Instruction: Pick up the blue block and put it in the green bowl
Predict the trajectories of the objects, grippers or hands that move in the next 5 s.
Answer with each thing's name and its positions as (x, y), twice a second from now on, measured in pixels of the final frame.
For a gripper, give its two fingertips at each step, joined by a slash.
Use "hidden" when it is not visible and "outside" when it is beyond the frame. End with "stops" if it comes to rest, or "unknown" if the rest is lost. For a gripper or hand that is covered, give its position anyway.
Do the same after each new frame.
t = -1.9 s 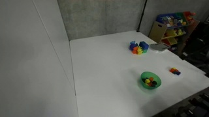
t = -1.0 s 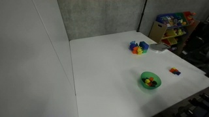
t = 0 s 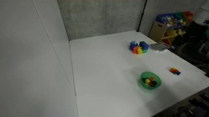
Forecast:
gripper: (184, 51)/(172, 52) (178, 58)/(168, 59) (177, 62)/(169, 64) (177, 63)/(168, 65) (179, 65)/(170, 67) (182, 67)/(173, 69) (184, 70)/(176, 72) (184, 72)/(177, 75) (182, 72)/(175, 74) stops

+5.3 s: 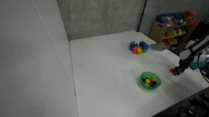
small blue block: (178, 73) (178, 73) (174, 70) (169, 66) (165, 63) (158, 68) (153, 73) (150, 80) stops
gripper: (182, 73)/(175, 75) (182, 74)/(177, 76) (181, 74)/(179, 74) (176, 68)/(174, 69) (167, 63)/(165, 64) (161, 67)/(158, 68) (156, 74)/(154, 75) (153, 79)/(151, 81) (153, 76)/(148, 79) (158, 65)/(151, 68) (172, 53)/(164, 55)

